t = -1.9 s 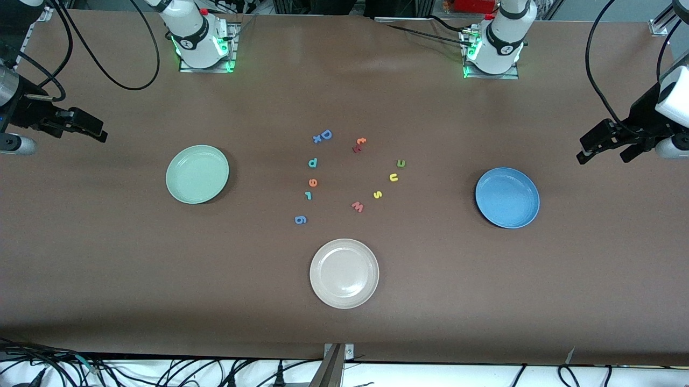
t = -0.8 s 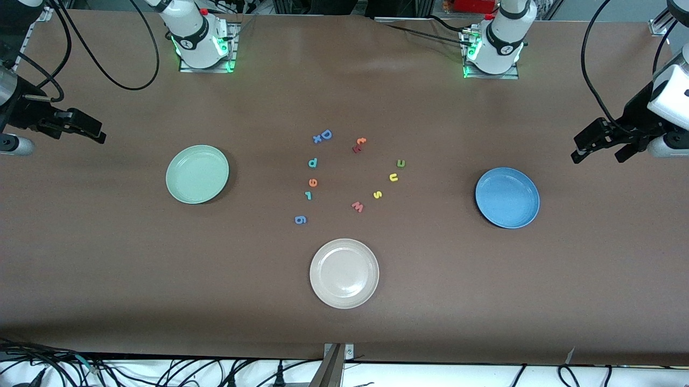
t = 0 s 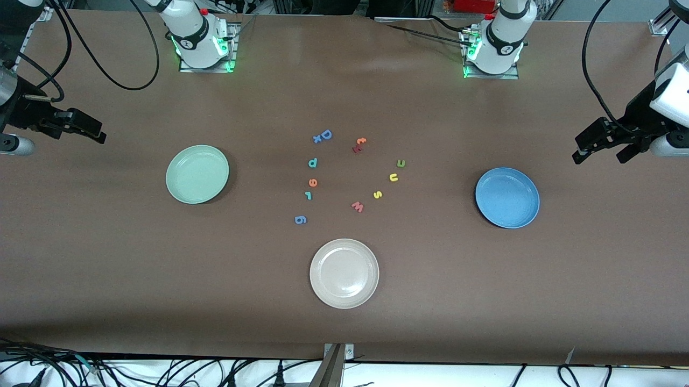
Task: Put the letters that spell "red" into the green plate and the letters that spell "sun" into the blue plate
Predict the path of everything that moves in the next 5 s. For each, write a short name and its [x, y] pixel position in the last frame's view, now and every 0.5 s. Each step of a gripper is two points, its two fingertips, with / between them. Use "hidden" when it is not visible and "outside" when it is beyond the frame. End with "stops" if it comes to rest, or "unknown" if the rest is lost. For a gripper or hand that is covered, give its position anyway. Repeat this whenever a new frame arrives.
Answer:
robot's right gripper: [62, 136]/[103, 140] [63, 136]/[103, 140] [63, 136]/[103, 140] [63, 136]/[103, 140] [63, 136]/[103, 140] [63, 136]/[103, 140] [63, 136]/[103, 140] [63, 136]/[103, 140] [63, 136]/[103, 140] [65, 136]/[105, 140] [88, 135]/[129, 136]

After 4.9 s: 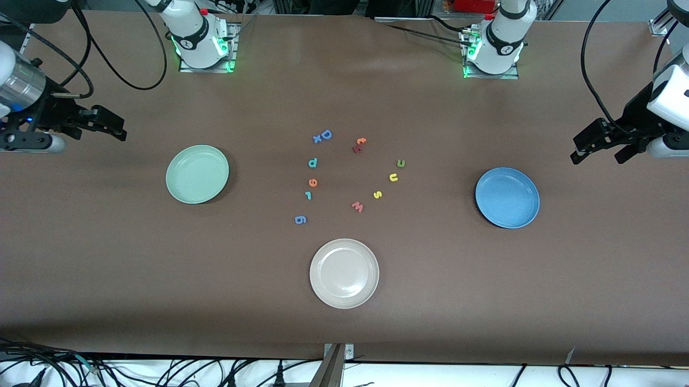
robot's left gripper: [574, 160]/[614, 160] [566, 156]/[606, 157] [541, 162]/[578, 163] [485, 170]/[517, 173] [441, 176]/[470, 176] [410, 171]/[438, 172] [401, 168]/[428, 171] [399, 167]/[427, 170] [410, 159]/[438, 166] [411, 159]/[436, 170] [399, 156]/[423, 163]
robot's right gripper: [82, 136]/[123, 137] [159, 142]/[197, 143] [224, 159]/[257, 162] [277, 164]/[307, 168] [297, 176]/[316, 179] [303, 180]/[319, 183] [304, 181]/[320, 184] [307, 184]/[315, 185] [300, 187]/[308, 189] [257, 191]/[266, 192] [200, 191]/[209, 190]

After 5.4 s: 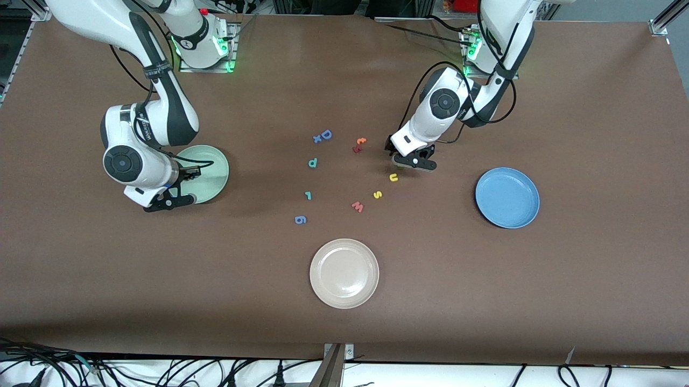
robot's left gripper: [391, 152]/[413, 157] [390, 156]/[412, 161] [391, 157]/[412, 161] [394, 160]/[414, 164] [393, 160]/[412, 163] [395, 160]/[405, 162] [396, 162]/[404, 164] [412, 175]/[420, 177] [465, 193]/[474, 197] [497, 196]/[505, 201] [495, 194]/[513, 203]
robot's right gripper: [181, 178]/[190, 177] [184, 178]/[192, 177] [173, 180]/[193, 177] [181, 179]/[211, 177] [224, 176]/[253, 177] [267, 182]/[296, 185] [287, 193]/[315, 194] [300, 192]/[314, 193] stops

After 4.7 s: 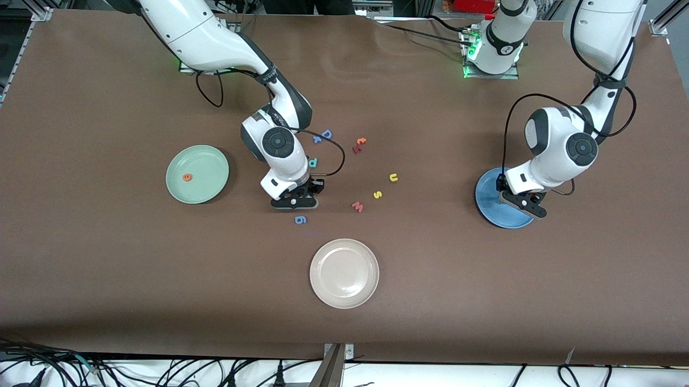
robot's left gripper: [500, 196]/[508, 200] [488, 195]/[508, 205] [425, 182]/[447, 187] [400, 183]/[421, 180] [389, 183]/[409, 179] [384, 178]/[404, 174] [389, 178]/[401, 176] [392, 179]/[400, 178] [454, 198]/[462, 200] [507, 204]/[515, 207] [505, 197]/[523, 204]
robot's right gripper: [300, 195]/[311, 195] [301, 196]/[312, 196] [304, 196]/[309, 196] [296, 201]/[301, 201] [256, 199]/[262, 199] [210, 187]/[216, 186] [198, 164]/[203, 164] [204, 160]/[209, 159] [197, 162]/[213, 160] [239, 152]/[255, 155] [289, 149]/[303, 153]

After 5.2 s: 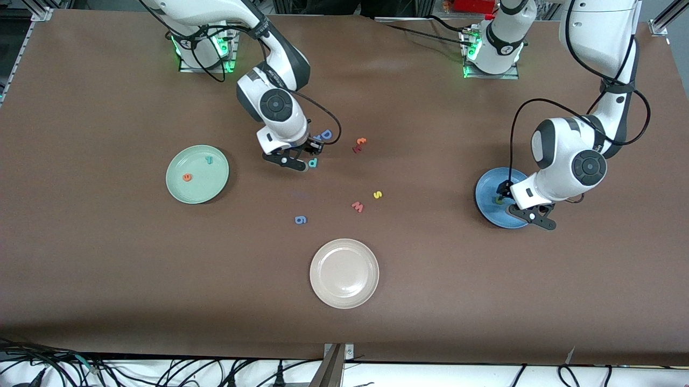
teal letter d: [313, 162] [313, 162] [313, 162] hidden hidden hidden hidden hidden hidden hidden [201, 176]
robot's left gripper: [501, 196]/[525, 207] [438, 191]/[466, 196] [406, 188]/[433, 201] [392, 183]/[413, 200] [381, 181]/[399, 197] [379, 183]/[399, 199] [378, 184]/[397, 200] [373, 184]/[391, 199] [373, 187]/[386, 198] [375, 190]/[382, 197] [378, 194]/[382, 198]
robot's right gripper: [298, 149]/[312, 153] [303, 156]/[317, 161] [304, 162]/[317, 167] [305, 162]/[317, 167] [308, 163]/[315, 166] [288, 168]/[296, 171] [230, 181]/[239, 181] [193, 180]/[202, 180] [192, 178]/[205, 176] [175, 177]/[205, 174] [147, 175]/[182, 172]

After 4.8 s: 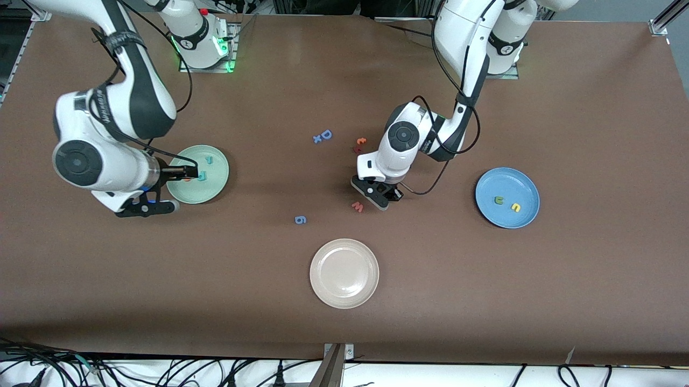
robot's left gripper: [376, 192]/[381, 196] [403, 208]/[407, 212] [475, 218]/[480, 223] [495, 204]/[499, 210] [497, 193]/[509, 209] [508, 193]/[530, 216] [526, 181]/[557, 199] [533, 173]/[570, 184] [541, 176]/[579, 184] [567, 182]/[609, 186] [576, 182]/[618, 183]
robot's right gripper: [157, 177]/[191, 175] [115, 157]/[154, 157] [84, 133]/[126, 134] [63, 128]/[106, 131] [58, 132]/[97, 136] [61, 133]/[101, 137] [53, 133]/[94, 136] stops

